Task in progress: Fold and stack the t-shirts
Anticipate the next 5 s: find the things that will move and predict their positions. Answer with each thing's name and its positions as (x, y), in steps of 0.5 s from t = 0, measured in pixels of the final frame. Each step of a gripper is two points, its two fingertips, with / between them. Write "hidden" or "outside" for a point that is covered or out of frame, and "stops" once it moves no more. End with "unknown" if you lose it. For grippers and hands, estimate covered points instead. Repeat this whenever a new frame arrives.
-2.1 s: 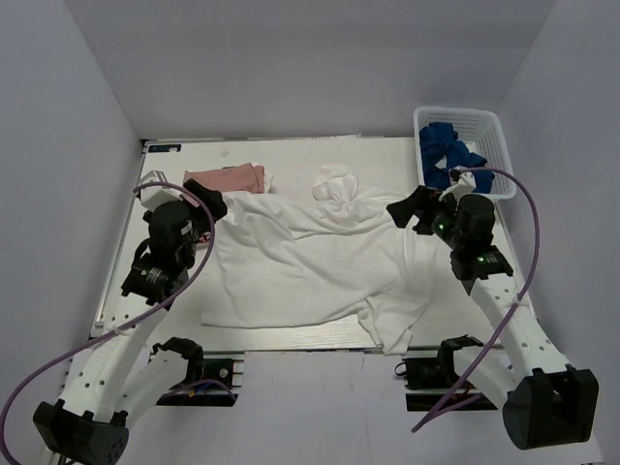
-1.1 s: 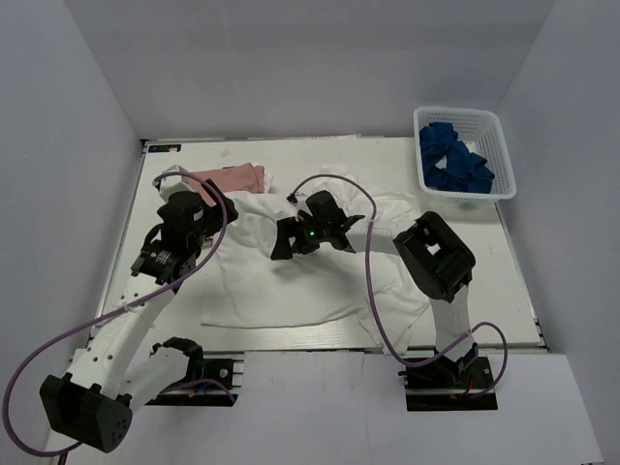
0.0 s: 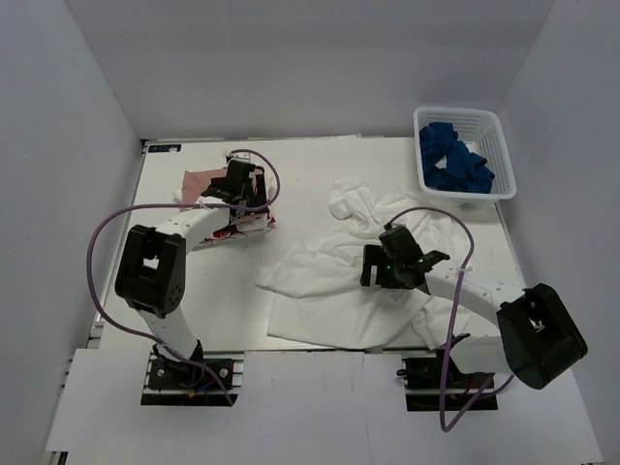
white SpongeBob t-shirt: (374, 277) (374, 277) (373, 276) (373, 274) (372, 273) (372, 273) (370, 269) (344, 246) (314, 234) (315, 228) (317, 215)
pink-topped stack of folded shirts: (226, 203) (220, 191) (199, 170) (187, 162) (182, 159) stops
robot's left gripper: (227, 207)/(258, 205) (223, 190)/(252, 192) (201, 166)/(229, 174) (185, 151)/(212, 162) (184, 148)/(214, 156) (268, 201)/(290, 206) (297, 266)/(319, 268) (268, 208)/(295, 202) (217, 224)/(245, 211) (213, 263)/(240, 245) (197, 279)/(220, 255)
robot's right gripper: (363, 280)/(391, 282) (360, 276)/(389, 278) (359, 269)/(387, 273) (350, 257)/(378, 260) (344, 240)/(371, 238) (373, 253)/(402, 259) (378, 272)/(407, 277) (348, 226)/(376, 228) (351, 227)/(379, 227) (356, 246)/(383, 252) (360, 210)/(387, 216)

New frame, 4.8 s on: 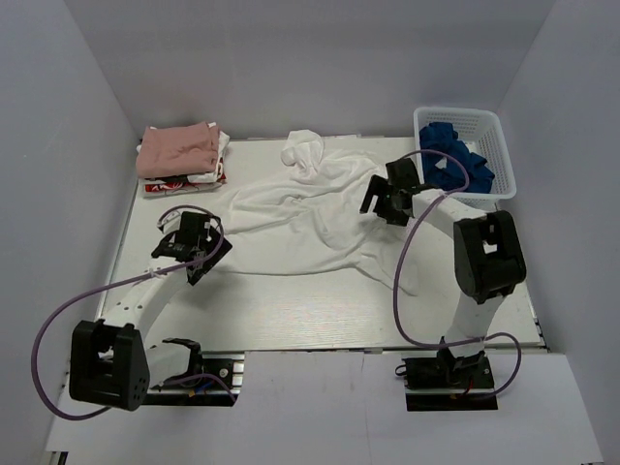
white SpongeBob t-shirt: (318, 215) (316, 215) (314, 214) (318, 205) (325, 192) (329, 238) (315, 278) (312, 277) stops
robot's left gripper: (201, 272)/(224, 249) (199, 280)/(216, 262) (216, 259)/(216, 259) (202, 197)/(202, 197) (120, 137)/(120, 137) (96, 120)/(96, 120) (187, 206)/(203, 191) (190, 211)/(215, 191) (207, 251)/(233, 234) (206, 246)/(231, 229) (202, 246)/(228, 229)
robot's right gripper: (361, 210)/(387, 219) (386, 267)/(416, 273) (398, 278)/(398, 278) (410, 204)/(410, 204) (533, 117)/(533, 117) (590, 36)/(590, 36) (388, 140)/(388, 140) (361, 173)/(389, 172) (349, 200)/(375, 201) (329, 151)/(352, 155) (342, 164)/(368, 166)

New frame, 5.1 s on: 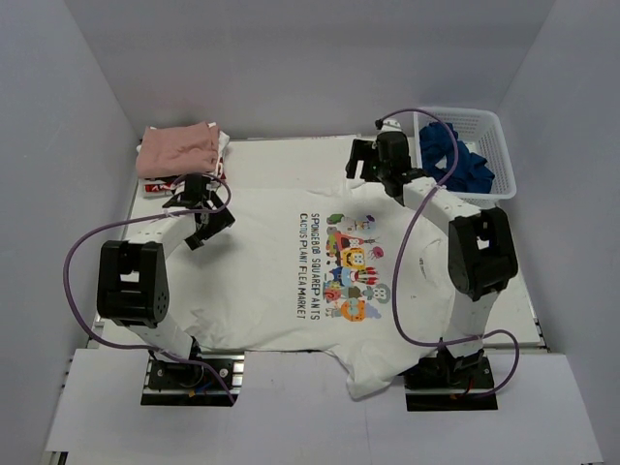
white SpongeBob t-shirt: (311, 274) (311, 271) (311, 263) (312, 255) (311, 251) (310, 239) (310, 230) stops
robot's left gripper: (203, 242)/(228, 225) (207, 252)/(233, 235) (208, 250)/(233, 233) (205, 251)/(230, 234) (201, 239)/(226, 223) (203, 207)/(228, 193) (201, 223)/(228, 208) (216, 262)/(244, 248) (207, 316)/(235, 296) (207, 303)/(235, 281) (205, 305)/(231, 282)
robot's right gripper: (348, 167)/(375, 168) (341, 180)/(366, 182) (328, 158)/(351, 161) (329, 158)/(353, 156) (366, 207)/(394, 208) (363, 209)/(390, 211) (365, 209)/(392, 211) (306, 226)/(332, 221) (310, 229)/(335, 233) (314, 232)/(339, 233) (339, 233)/(367, 236)

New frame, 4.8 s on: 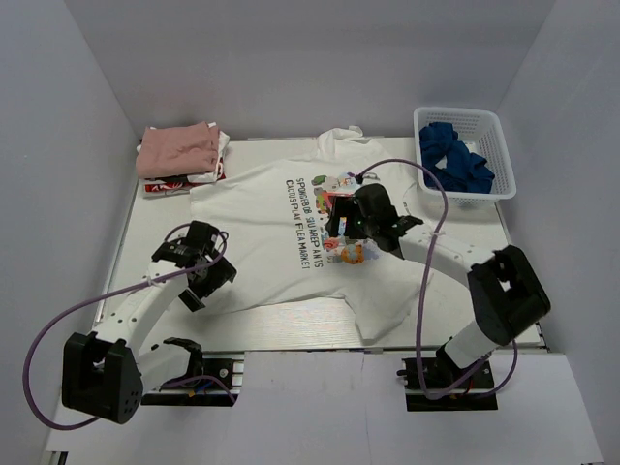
white SpongeBob t-shirt: (311, 232) (311, 232) (311, 232) (313, 236) (313, 236) (313, 236) (313, 237) (313, 240) (314, 244) (315, 245) (317, 236)
robot's left gripper: (204, 304)/(230, 281) (211, 293)/(237, 271) (214, 280)/(241, 261) (213, 281)/(240, 262) (213, 287)/(240, 267) (216, 287)/(242, 268) (218, 281)/(245, 264) (217, 280)/(244, 263) (216, 280)/(243, 263) (214, 278)/(242, 262) (220, 251)/(246, 237)
robot's right gripper: (328, 226)/(355, 226) (369, 276)/(398, 281) (365, 303)/(392, 306) (389, 320)/(389, 320) (364, 278)/(386, 277) (391, 301)/(423, 304) (389, 319)/(413, 323) (391, 296)/(391, 296) (389, 336)/(392, 336) (385, 298)/(419, 301) (374, 259)/(403, 263)

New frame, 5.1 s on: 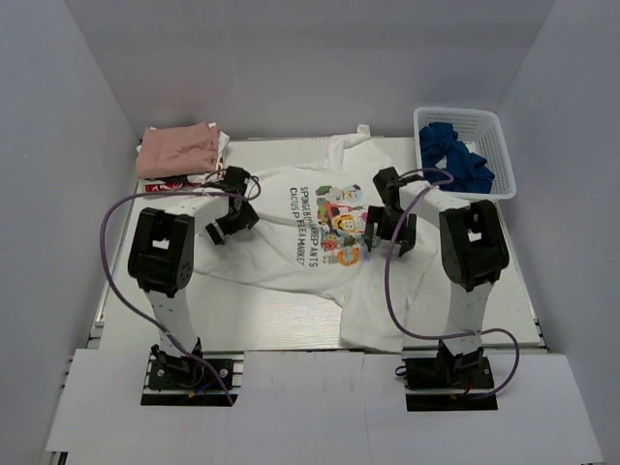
white SpongeBob t-shirt: (318, 232) (318, 213) (318, 213) (318, 213) (318, 215) (316, 221) (315, 227) (317, 229) (316, 222) (316, 210) (317, 205)
robot's left gripper: (221, 243)/(247, 228) (213, 245)/(240, 231) (194, 297)/(218, 274) (194, 287)/(212, 264) (208, 278)/(208, 278) (208, 297)/(208, 297) (208, 310)/(208, 310) (209, 302)/(209, 302) (208, 284)/(208, 284) (198, 256)/(198, 256) (178, 239)/(195, 214)
robot's right gripper: (372, 249)/(401, 254) (369, 214)/(396, 216) (374, 213)/(404, 213) (389, 236)/(419, 243) (393, 283)/(422, 293) (408, 307)/(409, 307) (426, 306)/(426, 306) (426, 302)/(426, 302) (410, 234)/(410, 234) (395, 180)/(395, 180) (361, 158)/(385, 167)

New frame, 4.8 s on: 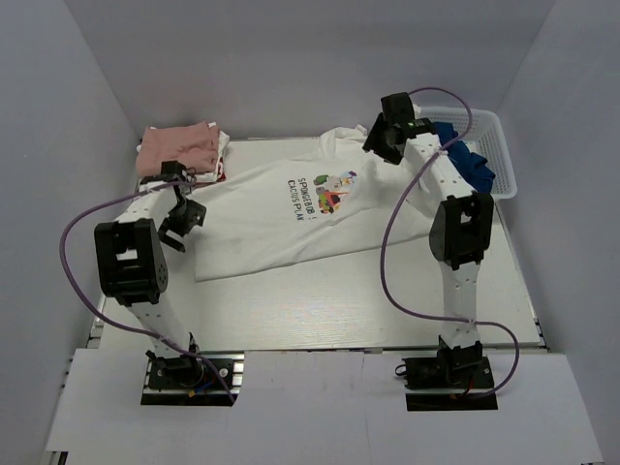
white SpongeBob t-shirt: (317, 205) (317, 205) (317, 205) (307, 202) (302, 201) (303, 201) (310, 214) (313, 250) (313, 258) stops
robot's left gripper: (183, 251)/(200, 226) (194, 248)/(213, 223) (203, 253)/(224, 231) (203, 255)/(224, 233) (201, 255)/(222, 233) (200, 255)/(222, 234) (195, 266)/(216, 244) (189, 303)/(210, 279) (178, 253)/(198, 226) (184, 221)/(205, 200) (193, 215)/(201, 209)
robot's right gripper: (368, 149)/(385, 158) (362, 196)/(387, 204) (349, 201)/(373, 210) (326, 173)/(345, 184) (305, 157)/(328, 164) (365, 189)/(389, 199) (379, 209)/(403, 220) (393, 260)/(418, 276) (391, 221)/(418, 234) (378, 171)/(405, 180) (367, 160)/(394, 165)

